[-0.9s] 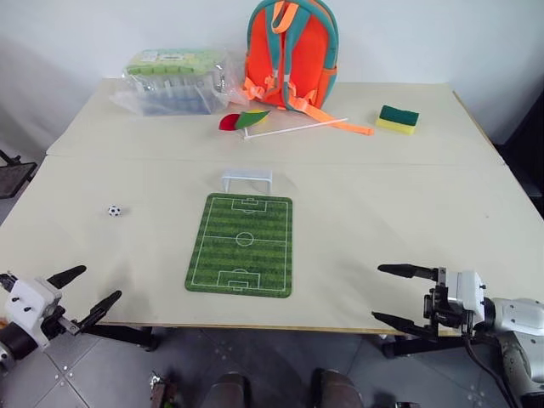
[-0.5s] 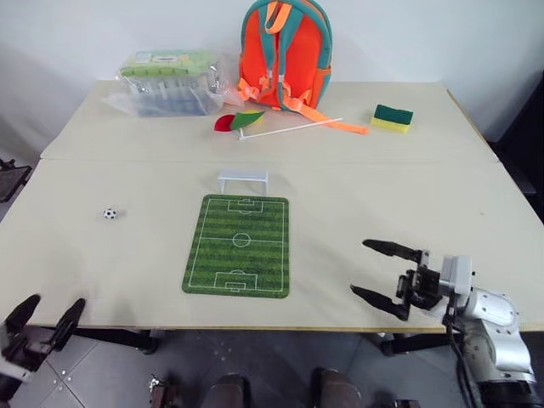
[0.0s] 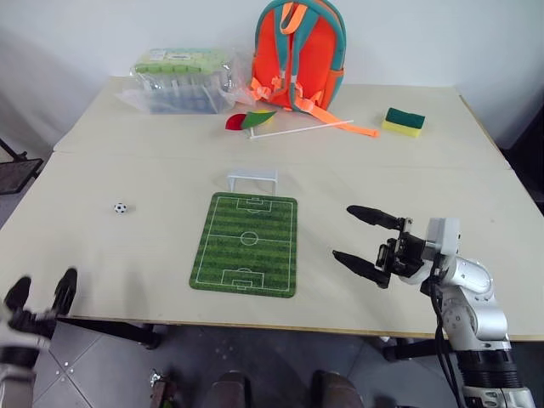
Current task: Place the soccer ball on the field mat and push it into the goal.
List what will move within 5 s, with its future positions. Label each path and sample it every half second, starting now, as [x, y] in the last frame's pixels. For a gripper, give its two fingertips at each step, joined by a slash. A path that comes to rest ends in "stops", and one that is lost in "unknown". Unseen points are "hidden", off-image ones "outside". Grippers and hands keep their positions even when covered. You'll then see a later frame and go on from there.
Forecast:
small black and white soccer ball: [120, 208] [105, 215] [148, 239] [190, 262] [229, 280] [234, 275] [242, 276] [242, 276] [243, 276] [249, 254] [252, 207]
left gripper: [28, 277]/[74, 269] [89, 205]/[128, 204] [142, 230]/[167, 236] [195, 255]/[205, 267] [242, 274]/[241, 290] [247, 269]/[245, 292] [247, 262]/[246, 287] [219, 285]/[219, 302] [235, 298]/[236, 307] [257, 262]/[258, 267] [226, 244]/[229, 249]
right gripper: [347, 208]/[332, 252] [347, 221]/[332, 260] [359, 239]/[351, 283] [371, 257]/[369, 306] [379, 272]/[380, 326] [375, 271]/[374, 323] [367, 272]/[365, 323] [367, 273]/[365, 324] [373, 271]/[370, 321] [378, 270]/[367, 316] [390, 242]/[363, 275]

